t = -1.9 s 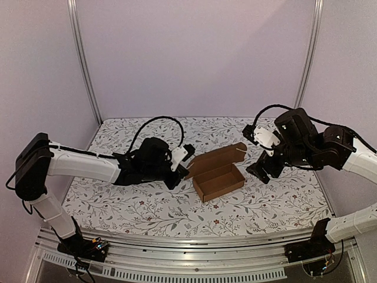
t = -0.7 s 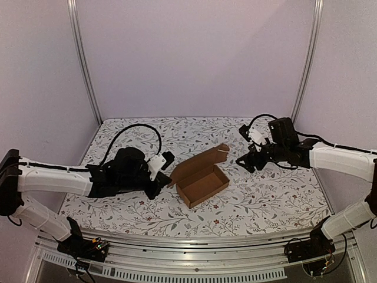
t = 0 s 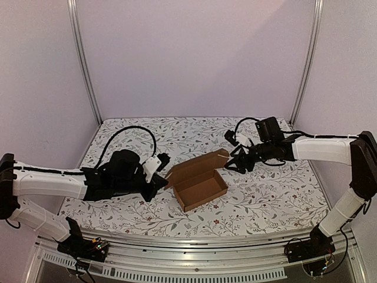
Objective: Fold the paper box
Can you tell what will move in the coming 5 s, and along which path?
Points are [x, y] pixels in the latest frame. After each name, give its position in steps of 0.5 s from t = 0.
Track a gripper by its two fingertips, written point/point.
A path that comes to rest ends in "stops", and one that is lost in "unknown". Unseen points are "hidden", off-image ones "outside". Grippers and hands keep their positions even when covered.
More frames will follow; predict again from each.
robot's left gripper: [167, 182]/[167, 183] [167, 184]/[167, 184] [168, 184]/[168, 184] [168, 183]/[168, 183] [166, 179]/[166, 179] [169, 174]/[169, 175] [170, 174]/[170, 174] [170, 176]/[170, 176] [173, 179]/[174, 179] [175, 182]/[175, 182] [175, 186]/[175, 186]
robot's right gripper: [226, 166]/[231, 155] [225, 163]/[229, 156] [224, 163]/[227, 158] [224, 160]/[225, 160] [224, 167]/[225, 167] [224, 170]/[224, 170] [223, 169]/[223, 169] [220, 174]/[220, 174] [219, 177]/[219, 177] [218, 180]/[218, 180] [218, 184]/[219, 184]

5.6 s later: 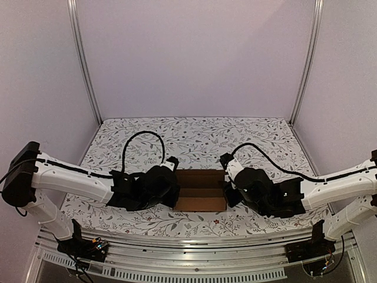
brown cardboard box: [200, 190] [201, 192] [203, 193] [205, 197] [206, 201] [204, 202] [205, 206] stops
robot's left gripper: [175, 189]/[176, 189] [175, 190]/[176, 190] [178, 190]/[178, 190] [182, 191]/[182, 191] [174, 199]/[181, 202] [164, 202]/[173, 206] [150, 196]/[159, 199] [158, 184]/[166, 187] [172, 183]/[181, 187] [177, 192]/[184, 194] [178, 197]/[184, 199]
robot's right gripper: [219, 183]/[228, 177] [227, 179]/[237, 171] [210, 158]/[212, 156] [202, 166]/[202, 165] [202, 173]/[202, 173] [201, 184]/[201, 183] [202, 192]/[202, 191] [207, 193]/[207, 192] [221, 191]/[224, 189] [227, 200]/[227, 200] [225, 206]/[225, 206]

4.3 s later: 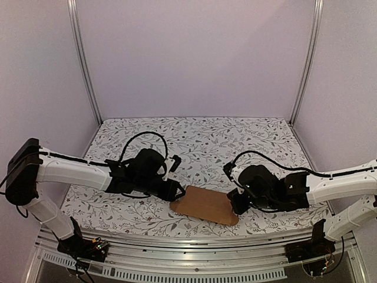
brown cardboard box: [206, 206] [205, 207] [205, 207] [204, 206] [201, 205] [198, 204] [196, 204] [196, 206] [196, 204] [197, 201] [199, 200]
robot's left gripper: [176, 190]/[184, 193] [177, 196]/[184, 199] [178, 196]/[185, 198] [179, 197]/[185, 198] [175, 198]/[181, 199] [170, 200]/[176, 200] [164, 197]/[173, 196] [159, 199]/[175, 198] [165, 205]/[179, 202] [172, 204]/[183, 198] [177, 201]/[184, 194]
robot's right gripper: [228, 196]/[228, 195] [225, 206]/[225, 206] [228, 206]/[230, 205] [238, 201]/[249, 197] [228, 204]/[239, 202] [218, 196]/[226, 197] [217, 195]/[221, 195] [219, 194]/[220, 194] [222, 194]/[222, 194] [225, 194]/[225, 194] [225, 194]/[225, 194]

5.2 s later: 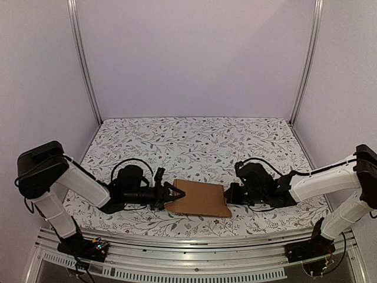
brown cardboard box: [199, 198] [198, 196] [193, 191] [184, 184] [173, 188] [167, 194] [164, 197] [163, 200] [162, 201] [165, 199] [187, 186]
robot's left gripper: [179, 199]/[184, 193] [178, 196]/[183, 190] [173, 192]/[176, 184] [164, 186]/[164, 178] [153, 186]/[151, 179] [149, 188]/[146, 181] [148, 190]/[143, 183] [146, 191]/[141, 185] [145, 192]/[140, 187] [146, 192]/[139, 185] [136, 175]/[140, 170]
robot's right gripper: [226, 194]/[226, 194] [228, 194]/[233, 194] [225, 179]/[241, 172] [227, 190]/[237, 163] [221, 203]/[223, 169] [212, 203]/[211, 177] [207, 211]/[198, 197] [197, 207]/[187, 198] [194, 204]/[188, 198] [196, 203]/[192, 196] [212, 199]/[214, 183]

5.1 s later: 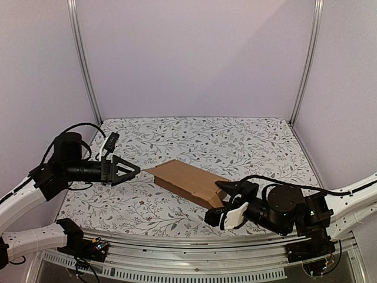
brown cardboard box: [190, 184] [196, 180] [191, 188] [187, 195] [187, 196] [186, 196] [186, 196] [187, 195] [188, 195] [186, 197] [185, 197]
robot's left gripper: [135, 175]/[140, 170] [135, 167]/[142, 166] [141, 174]/[153, 176] [145, 180]/[155, 182] [150, 180]/[156, 182] [154, 181]/[156, 182] [157, 182]/[157, 182] [158, 180]/[158, 180] [161, 181]/[161, 181] [160, 183]/[161, 183] [160, 184]/[160, 184]
robot's right gripper: [213, 199]/[216, 183] [216, 198]/[220, 184] [210, 209]/[213, 197] [209, 210]/[211, 198] [208, 212]/[210, 200] [208, 212]/[210, 201] [208, 211]/[210, 200] [208, 210]/[211, 198] [207, 210]/[211, 199] [204, 211]/[209, 200] [204, 210]/[209, 199]

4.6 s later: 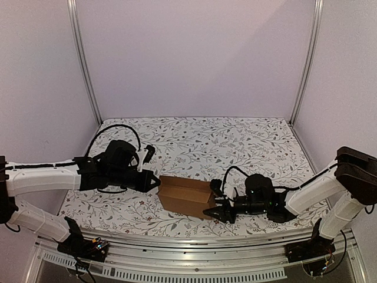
brown cardboard box: [186, 197] [185, 197] [184, 196] [184, 196] [184, 198] [185, 198] [185, 199] [184, 200] [188, 190] stops
robot's left gripper: [160, 183]/[160, 184] [159, 184]/[159, 185] [157, 183]/[157, 183] [157, 183]/[157, 184] [156, 185]/[157, 185] [158, 186]/[158, 186] [158, 187]/[158, 187] [157, 188]/[157, 188] [155, 194]/[159, 195] [152, 189]/[161, 194] [150, 174]/[160, 178]

